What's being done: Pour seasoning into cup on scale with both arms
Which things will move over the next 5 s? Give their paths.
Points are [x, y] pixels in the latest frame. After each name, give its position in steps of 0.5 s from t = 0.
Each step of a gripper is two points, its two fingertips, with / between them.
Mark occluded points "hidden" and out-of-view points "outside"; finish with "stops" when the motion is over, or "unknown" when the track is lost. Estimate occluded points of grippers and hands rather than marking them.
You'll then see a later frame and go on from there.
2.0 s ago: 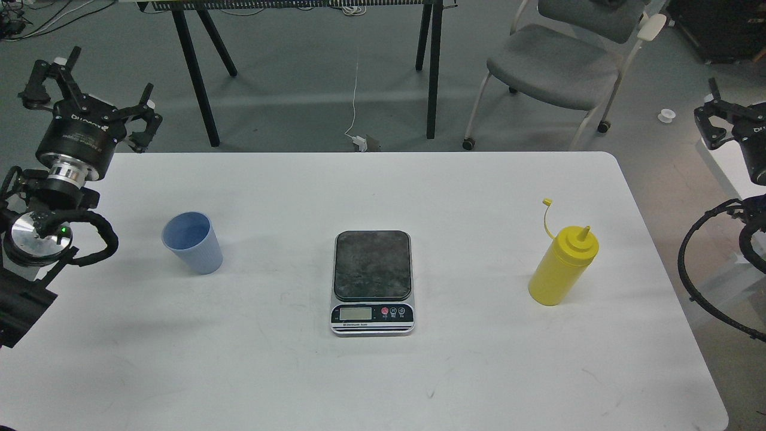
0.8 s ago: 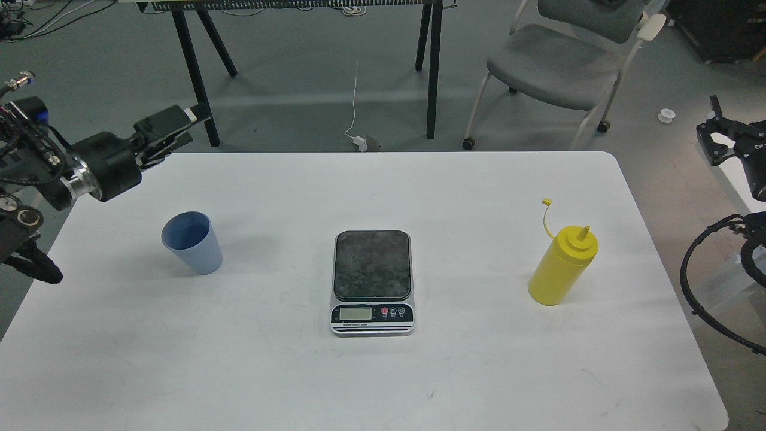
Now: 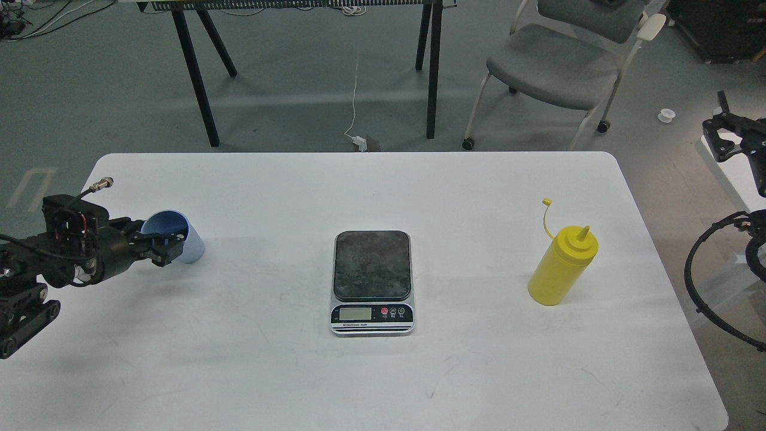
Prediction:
blue plastic cup: [174, 237] [191, 219] [280, 197] [364, 218] [371, 244] [377, 248] stops
robot's left gripper: [183, 231]/[172, 226] [178, 210]/[176, 209] [248, 180]/[247, 179] [374, 228]/[373, 227] [366, 232]/[363, 229] [368, 236]/[361, 228] [400, 192]/[368, 175] outside/[334, 5] outside outside outside
robot's right gripper: outside/[726, 91] outside/[729, 99] outside/[754, 96] outside outside outside outside outside/[725, 196] [660, 265]/[604, 282] [615, 273]/[565, 286] [589, 264]/[541, 277]

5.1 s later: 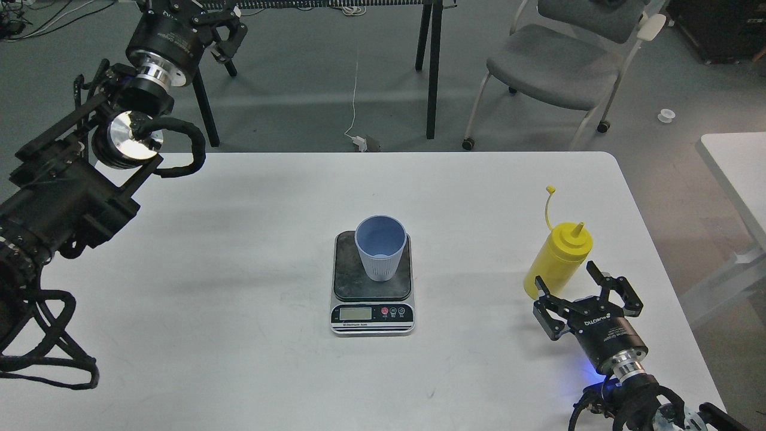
yellow squeeze bottle: [558, 261] [559, 260] [562, 260] [568, 246] [570, 174] [515, 121] [424, 141] [387, 152] [398, 145] [466, 124] [529, 155]
robot's right gripper: [588, 264]/[541, 277] [582, 249]/[533, 262] [576, 241]/[536, 250] [564, 239]/[545, 243] [571, 131]/[552, 142] [500, 90]/[494, 107] [373, 143]/[384, 149] [358, 152]/[372, 149] [358, 152]/[372, 148] [438, 105]/[444, 118] [521, 134]/[505, 151]

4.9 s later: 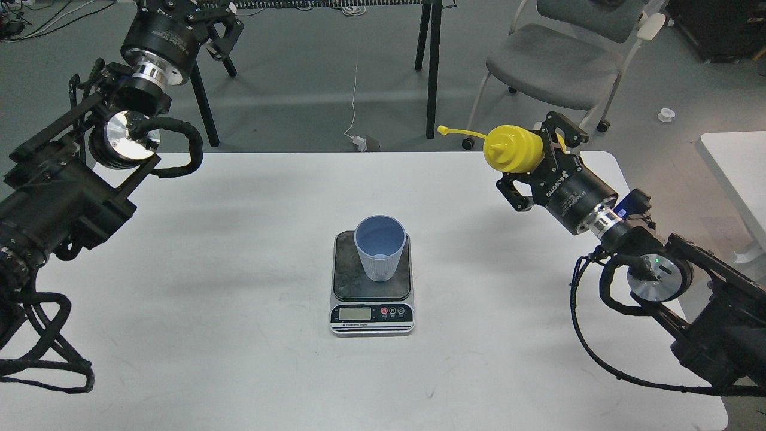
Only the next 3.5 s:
yellow squeeze bottle: [527, 147] [540, 191] [533, 220] [533, 236] [533, 251] stops
robot's left gripper: outside outside outside outside outside outside outside outside/[200, 35]
robot's right gripper: [514, 124]/[500, 142] [543, 172]/[523, 182] [516, 212]/[496, 221] [532, 222]/[501, 234] [552, 237]/[508, 252] [567, 256]/[521, 273] [654, 237]/[602, 265] outside/[701, 94]

